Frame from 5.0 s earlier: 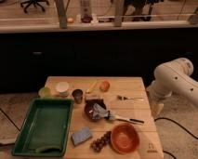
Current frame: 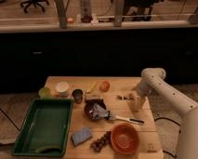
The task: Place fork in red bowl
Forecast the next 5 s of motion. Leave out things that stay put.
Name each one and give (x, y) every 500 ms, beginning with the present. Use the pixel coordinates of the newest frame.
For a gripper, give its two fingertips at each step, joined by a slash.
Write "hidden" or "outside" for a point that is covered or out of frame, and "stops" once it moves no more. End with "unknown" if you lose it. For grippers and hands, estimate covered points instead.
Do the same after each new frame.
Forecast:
metal fork: (129, 98) (130, 99) (130, 99) (131, 100) (132, 100) (133, 100) (134, 101) (135, 101) (136, 102) (137, 102) (138, 102)
robot's right gripper: (139, 109)/(132, 93) (138, 109)/(132, 93) (138, 108)/(131, 93) (138, 109)/(130, 93) (138, 109)/(130, 93) (137, 108)/(130, 95) (134, 103)/(133, 100) (136, 101)/(135, 100) (139, 99)/(138, 98) (141, 99)/(140, 98) (143, 101)/(142, 100)

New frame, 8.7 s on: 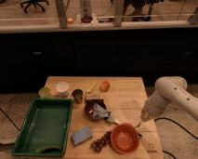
metal fork: (141, 122) (142, 118) (143, 116) (140, 117) (135, 123) (130, 130) (129, 134) (128, 137) (128, 138) (129, 136) (131, 131)
red bowl: (125, 138) (125, 138) (125, 138) (125, 138) (125, 138) (125, 138) (125, 138) (125, 138) (125, 138) (126, 138) (129, 136)
robot's right gripper: (145, 123)/(143, 121) (145, 119)/(144, 117) (147, 115)/(145, 113) (144, 117)/(143, 115) (137, 122)/(135, 121) (134, 128)/(131, 127) (133, 133)/(130, 132) (135, 138)/(126, 134) (141, 142)/(118, 131) (142, 143)/(116, 131) (141, 142)/(116, 131)

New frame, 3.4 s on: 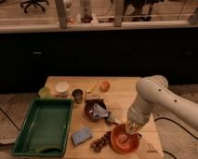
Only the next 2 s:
metal fork: (128, 137) (128, 138) (129, 137) (131, 132) (131, 131)
red bowl: (125, 138) (125, 138) (125, 138) (129, 137) (129, 136)
robot's right gripper: (133, 136)/(128, 134) (140, 141)/(119, 132) (142, 143)/(116, 131) stops

